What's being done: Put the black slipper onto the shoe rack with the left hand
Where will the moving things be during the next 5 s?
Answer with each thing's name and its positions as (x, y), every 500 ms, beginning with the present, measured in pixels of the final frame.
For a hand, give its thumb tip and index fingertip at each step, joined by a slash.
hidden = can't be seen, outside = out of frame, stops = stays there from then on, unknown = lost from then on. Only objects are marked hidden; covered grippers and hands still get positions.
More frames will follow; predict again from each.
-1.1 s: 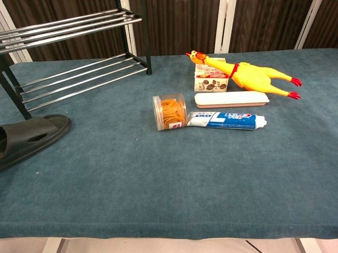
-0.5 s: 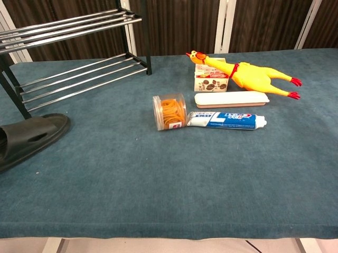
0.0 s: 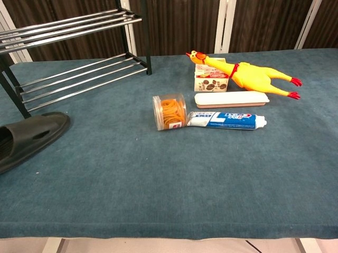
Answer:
black slipper: (16, 143) (39, 114) (84, 96) (88, 78) (71, 67) (54, 67) (57, 69) (61, 63) (73, 65) (91, 73) (99, 73)
left robot hand: outside (29, 143)/(22, 103) (71, 127)/(64, 95) (82, 102)/(70, 76) (72, 86)/(55, 66) (60, 83)/(42, 65) (63, 83)/(45, 67) (71, 72)/(49, 61) (78, 68)/(64, 62) (90, 61)/(78, 63) (106, 60)/(89, 60)

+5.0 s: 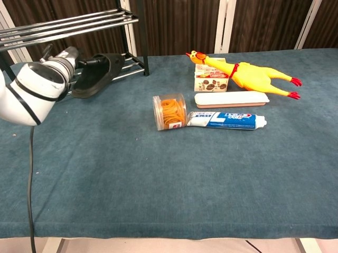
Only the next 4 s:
black slipper: (99, 73) (99, 73) (99, 73) (99, 73) (100, 73) (102, 71) (103, 68) (103, 65) (103, 64)
left robot hand: (106, 60)/(89, 60) (112, 63)/(101, 43) (78, 88)/(68, 61) (77, 100)/(67, 76) (89, 101)/(79, 79) (107, 100)/(94, 78) (118, 97)/(103, 74) (122, 91)/(107, 71) (123, 96)/(115, 74)

